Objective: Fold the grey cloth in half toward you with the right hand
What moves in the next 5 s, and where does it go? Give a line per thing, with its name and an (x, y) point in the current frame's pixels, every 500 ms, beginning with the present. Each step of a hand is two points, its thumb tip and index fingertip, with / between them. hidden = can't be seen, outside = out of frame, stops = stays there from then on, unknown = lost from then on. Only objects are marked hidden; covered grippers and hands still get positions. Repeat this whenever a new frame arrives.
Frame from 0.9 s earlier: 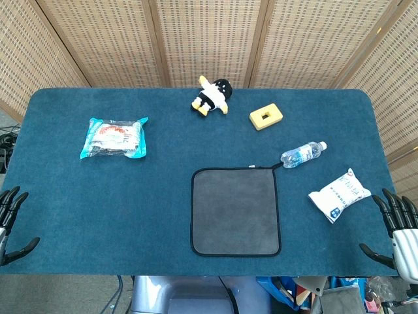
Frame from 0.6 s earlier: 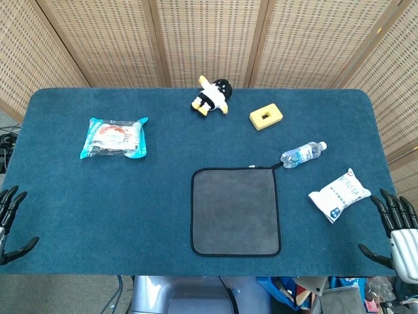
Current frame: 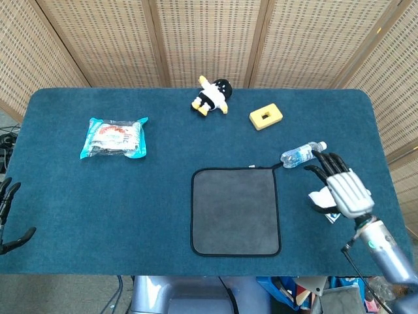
grey and green cloth: (236, 212) (236, 212) (236, 212) (236, 212) (236, 213) (235, 213) (235, 215) (235, 220) (235, 227) (235, 230) (236, 231)
left robot hand: (35, 228)/(20, 183) (36, 224)/(22, 179) (37, 222)/(23, 177) (36, 220)/(22, 176) (36, 219)/(23, 175) (37, 220)/(24, 175) (39, 222)/(27, 177) (42, 226)/(31, 181) (43, 228)/(31, 183) stops
right robot hand: (313, 206)/(304, 167) (270, 179)/(263, 158) (249, 176)/(242, 161) (244, 176)/(238, 165) (242, 176)/(238, 168) (242, 178)/(237, 169) (242, 183)/(237, 174) (246, 203)/(239, 196) (245, 222)/(238, 215) (242, 232)/(235, 225) (243, 238)/(236, 232)

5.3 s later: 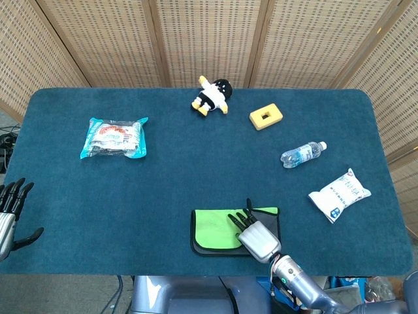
right robot hand: (244, 241)/(236, 235) (244, 245)/(236, 239) (243, 247)/(235, 241) (244, 249)/(226, 232) (250, 242)/(229, 217) (260, 224)/(248, 207) (263, 223)/(253, 205) (263, 224)/(254, 211) (267, 228)/(258, 216) (277, 238)/(267, 228) (295, 248)/(274, 224)

